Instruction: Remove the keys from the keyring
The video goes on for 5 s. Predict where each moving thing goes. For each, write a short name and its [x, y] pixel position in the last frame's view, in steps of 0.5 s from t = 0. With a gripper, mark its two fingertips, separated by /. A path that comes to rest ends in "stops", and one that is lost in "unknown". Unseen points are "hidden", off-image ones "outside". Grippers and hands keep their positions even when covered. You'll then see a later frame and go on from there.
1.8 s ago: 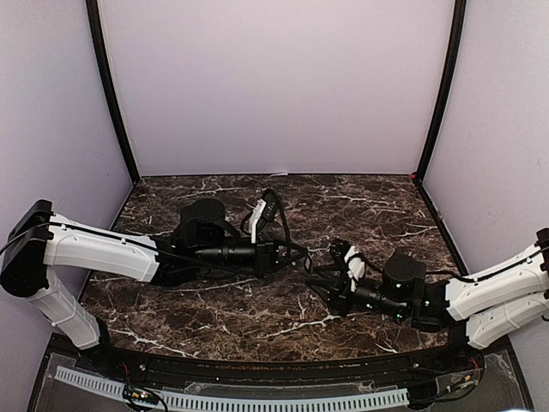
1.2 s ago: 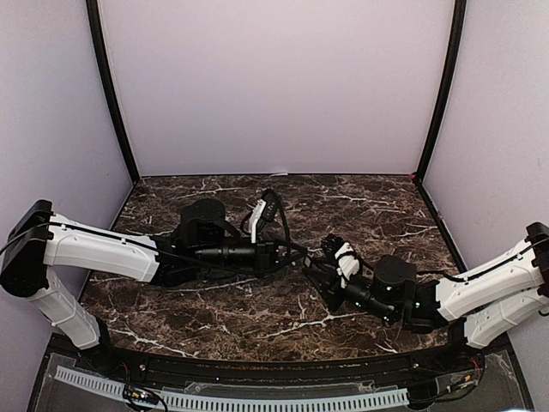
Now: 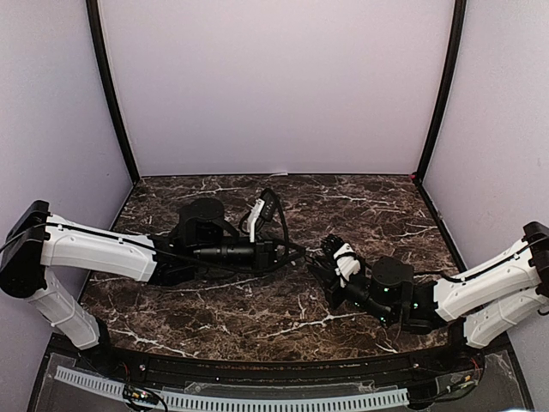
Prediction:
silver key: [311, 263] [309, 265] [309, 264] [308, 267] [311, 269] [317, 268] [322, 268] [321, 264] [314, 263] [312, 263] [310, 264]
black-headed key with keyring: [303, 252] [303, 252] [303, 252] [304, 254] [310, 257] [314, 257] [318, 259] [320, 253] [313, 252] [309, 253] [308, 254]
robot's left gripper: [304, 251]/[304, 251] [304, 251]/[304, 251] [304, 251]/[304, 251] [304, 253]/[304, 253] [312, 257]/[312, 257] [312, 257]/[312, 257] [311, 259]/[316, 265] [299, 261]/[301, 268] [302, 251]/[304, 255] [306, 253]/[307, 256] [309, 251]/[310, 253]
robot's right gripper: [308, 265]/[316, 258] [311, 266]/[318, 259] [310, 265]/[317, 258] [305, 260]/[310, 255] [307, 258]/[308, 258] [312, 259]/[313, 258] [316, 255]/[316, 255] [315, 252]/[315, 252] [309, 251]/[310, 251] stops

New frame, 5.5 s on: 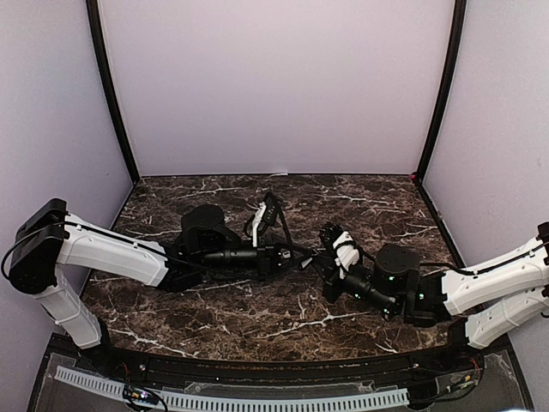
silver key: [306, 264] [314, 266] [305, 280] [301, 294] [298, 292] [293, 277] [292, 274] [293, 285] hidden hidden [299, 284]
black-headed key with keyring: [309, 254] [310, 257] [305, 270] [298, 286] [295, 286] [292, 279] [290, 282] [291, 294] [292, 305] [295, 294] [299, 278]
robot's left gripper: [310, 253]/[310, 253] [309, 256]/[309, 256] [306, 269]/[306, 269] [301, 287]/[301, 287] [300, 282]/[300, 285] [286, 271]/[292, 290] [289, 268]/[296, 288] [291, 274]/[295, 296] [294, 284]/[294, 305] [286, 272]/[294, 287] [296, 266]/[301, 273]
robot's right gripper: [306, 254]/[306, 253] [308, 256]/[308, 256] [303, 269]/[303, 269] [299, 289]/[299, 288] [299, 287]/[300, 286] [298, 276]/[298, 276] [293, 272]/[293, 272] [295, 290]/[295, 289] [301, 315]/[301, 315] [303, 292]/[303, 291] [304, 281]/[305, 281]

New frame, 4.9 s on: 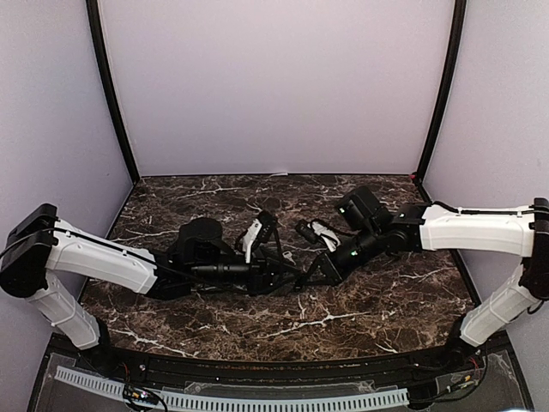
silver key: [299, 284] hidden hidden hidden hidden hidden [304, 275] [301, 274] stops
black-headed key with keyring: [298, 279] [299, 270] [299, 269] [300, 269] [301, 273] [304, 278] [296, 284] [291, 287] [293, 282] stops
robot's left gripper: [294, 266]/[299, 273] [297, 262]/[303, 269] [296, 262]/[301, 267] [301, 264]/[303, 268] [300, 265]/[301, 267] [296, 268]/[297, 268] [287, 270]/[290, 283] [287, 270]/[289, 292] [298, 275]/[299, 290] [300, 272]/[302, 287] [301, 273]/[301, 275]
robot's right gripper: [304, 282]/[305, 282] [305, 273]/[306, 273] [300, 274]/[300, 274] [299, 275]/[299, 275] [300, 277]/[301, 276] [303, 281]/[303, 281] [301, 286]/[301, 286] [298, 289]/[298, 289] stops

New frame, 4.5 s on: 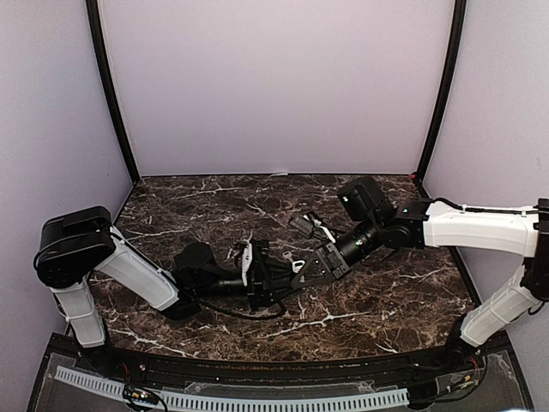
black-headed key with keyring: [292, 279] [290, 280] [289, 281] [289, 281] [287, 280] [287, 280] [285, 278] [284, 275] [282, 275] [278, 275] [277, 276]
robot's left gripper: [300, 271]/[302, 286] [300, 275]/[300, 275] [294, 278]/[295, 279] [293, 278]/[293, 279] [289, 274]/[290, 275] [293, 274]/[293, 274] [287, 274]/[287, 275] [286, 268]/[287, 269] [284, 267]/[284, 268] [278, 266]/[279, 267] [277, 269]/[278, 269]

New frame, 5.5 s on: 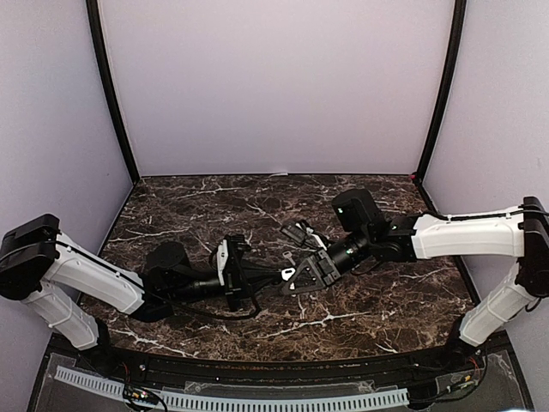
silver key: [288, 276] [287, 281] [286, 298] [284, 312] [281, 320] [278, 309] [276, 300] hidden hidden [301, 266] [302, 266]
black-headed key with keyring: [276, 277] [276, 280] [274, 298] [272, 312] [271, 322] [271, 321] [261, 295] [232, 264] [225, 259] stops
robot's left gripper: [278, 271]/[278, 272] [280, 275]/[280, 276] [279, 288]/[279, 289] [276, 307]/[276, 307] [276, 315]/[275, 316] [276, 316]/[276, 317] [268, 297]/[268, 298] [234, 261]/[235, 261] [224, 254]/[226, 255] [217, 255]/[235, 260] [216, 229]/[239, 234]
robot's right gripper: [284, 293]/[284, 293] [283, 298]/[284, 298] [286, 303]/[286, 303] [283, 316]/[283, 316] [281, 322]/[281, 322] [272, 313]/[272, 312] [284, 287]/[284, 287] [311, 262]/[311, 262] [305, 268]/[307, 267] [295, 266]/[313, 259] [289, 233]/[316, 224]

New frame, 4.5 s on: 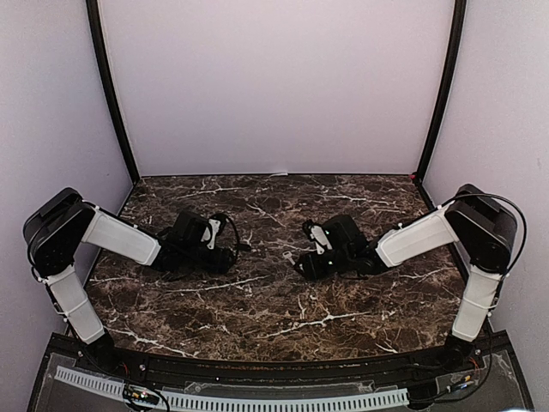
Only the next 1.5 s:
robot's left gripper: [217, 255]/[235, 260] [217, 232]/[240, 238] [126, 221]/[140, 209] [110, 225]/[131, 219]
robot's right gripper: [296, 267]/[312, 260] [289, 237]/[315, 228] [387, 197]/[411, 203] [417, 222]/[445, 224]

